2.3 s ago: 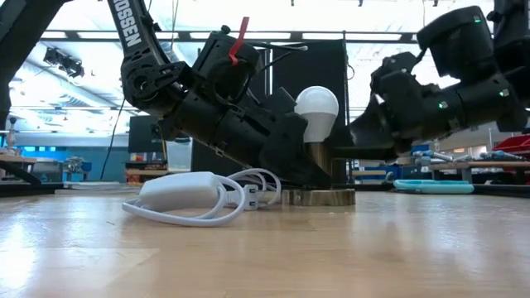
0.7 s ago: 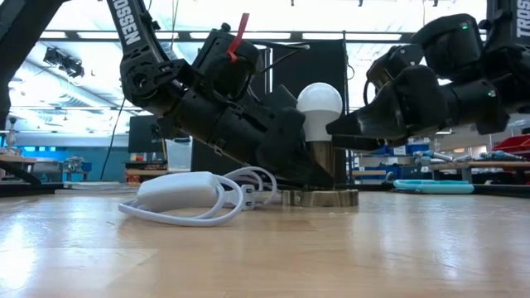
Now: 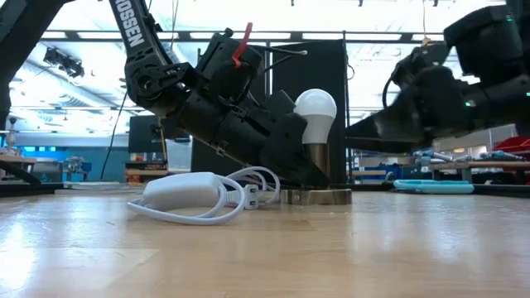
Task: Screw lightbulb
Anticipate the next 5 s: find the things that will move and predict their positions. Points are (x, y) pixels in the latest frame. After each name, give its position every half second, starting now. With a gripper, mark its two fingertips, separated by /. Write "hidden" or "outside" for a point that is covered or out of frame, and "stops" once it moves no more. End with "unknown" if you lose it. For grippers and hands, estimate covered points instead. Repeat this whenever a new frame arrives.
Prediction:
white light bulb: (316, 116) (317, 114) (320, 112) (316, 116) (318, 114) (322, 109) (324, 106) (322, 107) (319, 109) (318, 110) (322, 106)
white power cord with switch and plug: (201, 195) (199, 195) (197, 195) (201, 195) (200, 195) (195, 195) (186, 195) (188, 195) (193, 195) (196, 195) (188, 195)
robot's left gripper: (313, 186)/(326, 183) (316, 185)/(329, 182) (315, 187)/(328, 183) (314, 185)/(327, 182) (316, 184)/(329, 180) (328, 184)/(335, 179) (328, 184)/(335, 179) (325, 184)/(334, 179) (319, 179)/(332, 176) (316, 180)/(330, 177) (328, 173)/(341, 170)
robot's right gripper: (346, 133)/(342, 144) (317, 128)/(314, 139) (344, 119)/(334, 134) (335, 120)/(335, 131) (320, 126)/(314, 134) (324, 126)/(305, 139) (314, 124)/(300, 133) (305, 130)/(298, 137) (300, 131)/(301, 138) (296, 130)/(299, 138) (323, 123)/(304, 138)

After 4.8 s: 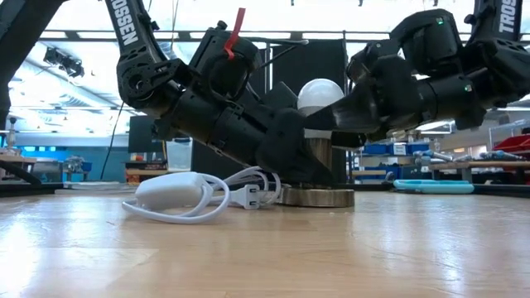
white light bulb: (320, 108) (326, 102) (324, 105) (322, 107) (320, 109) (320, 109) (317, 111) (315, 114) (316, 113) (305, 113) (293, 114)
brass lamp base: (316, 178) (328, 179) (325, 179) (323, 179) (321, 179) (320, 179) (318, 179) (316, 179) (317, 179) (305, 179) (294, 179)
white power cord with switch and plug: (196, 195) (176, 195) (176, 196) (182, 196) (185, 196) (187, 196) (196, 196) (209, 195) (207, 195) (200, 195) (194, 195)
robot's left gripper: (320, 176)/(335, 173) (336, 173)/(342, 168) (333, 174)/(339, 173) (329, 175)/(336, 175) (325, 176)/(334, 176) (321, 177)/(331, 178) (318, 179)/(329, 179) (318, 176)/(329, 177) (321, 171)/(334, 173) (301, 150)/(316, 150) (290, 149)/(305, 148)
robot's right gripper: (307, 124)/(301, 138) (336, 123)/(308, 137) (333, 134)/(308, 145) (350, 149)/(334, 157) (337, 132)/(322, 143) (338, 119)/(322, 133) (360, 114)/(337, 135) (348, 109)/(337, 125) (348, 114)/(339, 130) (349, 121)/(340, 135) (347, 120)/(339, 134)

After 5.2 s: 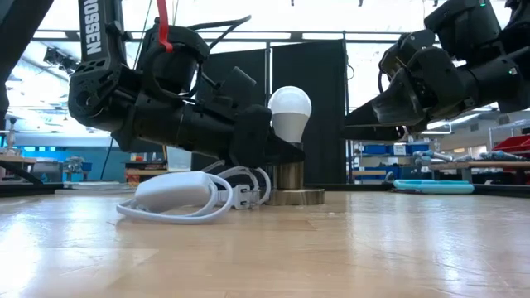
white light bulb: (289, 114) (292, 114) (294, 113) (294, 114) (292, 116) (290, 117) (296, 114) (296, 113) (293, 112) (299, 110) (306, 108)
brass lamp base: (289, 179) (291, 179) (293, 179) (294, 179) (292, 179) (289, 179) (296, 179) (294, 178) (289, 177) (298, 176) (307, 175)
robot's left gripper: (290, 149)/(304, 149) (289, 159)/(302, 161) (290, 159)/(301, 160) (293, 159)/(303, 159) (291, 164)/(302, 164) (286, 165)/(297, 166) (297, 163)/(306, 162) (297, 147)/(314, 145) (289, 154)/(305, 155) (296, 151)/(307, 151) (306, 147)/(318, 147)
robot's right gripper: (345, 121)/(338, 134) (343, 112)/(336, 129) (329, 108)/(324, 122) (303, 128)/(296, 140) (306, 125)/(297, 139) (346, 91)/(323, 116) (329, 124)/(321, 139) (337, 126)/(328, 142) (339, 126)/(332, 142) (352, 108)/(346, 131) (356, 118)/(354, 137)

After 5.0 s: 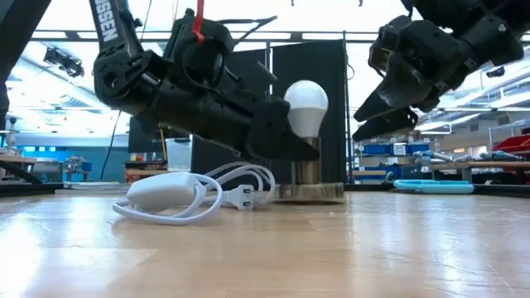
white light bulb: (306, 108) (320, 114) (319, 114) (319, 114) (319, 114) (317, 114) (315, 114) (314, 113) (318, 108) (319, 107) (317, 110)
brass lamp base: (307, 175) (321, 179) stops
white power cord with switch and plug: (188, 194) (191, 195) (191, 195) (191, 195) (191, 195) (190, 195) (188, 195) (184, 195) (173, 196) (168, 196) (168, 196)
robot's left gripper: (306, 147)/(318, 147) (318, 155)/(332, 155) (317, 155)/(332, 154) (317, 155)/(331, 154) (316, 157)/(331, 155) (316, 157)/(331, 156) (315, 158)/(330, 157) (317, 161)/(331, 161) (327, 162)/(338, 163) (331, 162)/(339, 163) (325, 163)/(336, 164)
robot's right gripper: (356, 118)/(354, 137) (358, 117)/(358, 131) (350, 112)/(358, 128) (314, 130)/(326, 138) (309, 135)/(324, 142) (310, 137)/(319, 142) (308, 138)/(315, 142) (311, 139)/(314, 143) (326, 140)/(317, 145) (351, 144)/(334, 155) (349, 148)/(342, 156)

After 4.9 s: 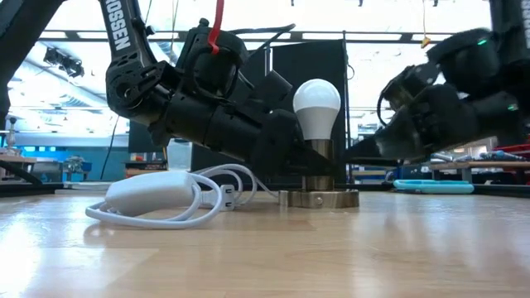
robot's right gripper: (346, 154)/(341, 160) (322, 123)/(328, 134) (308, 128)/(320, 135) (299, 132)/(309, 138) (298, 137)/(309, 143) (299, 135)/(307, 140) (299, 136)/(305, 140) (309, 145)/(308, 148) (328, 137)/(315, 142) (325, 133)/(307, 148) (313, 132)/(316, 143)

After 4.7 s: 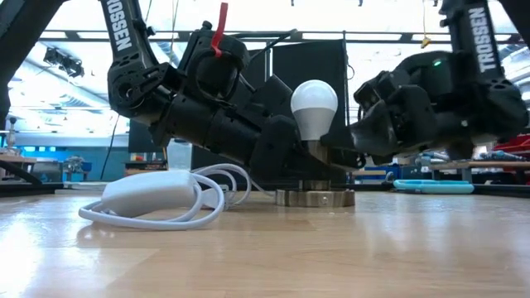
robot's right gripper: (322, 141)/(307, 155) (308, 124)/(318, 135) (296, 132)/(310, 139) (297, 134)/(306, 138) (305, 134)/(310, 139) (310, 139)/(303, 143) (317, 133)/(302, 144) (316, 128)/(311, 141) (300, 134)/(315, 141) (296, 140)/(312, 145) (297, 140)/(310, 145)

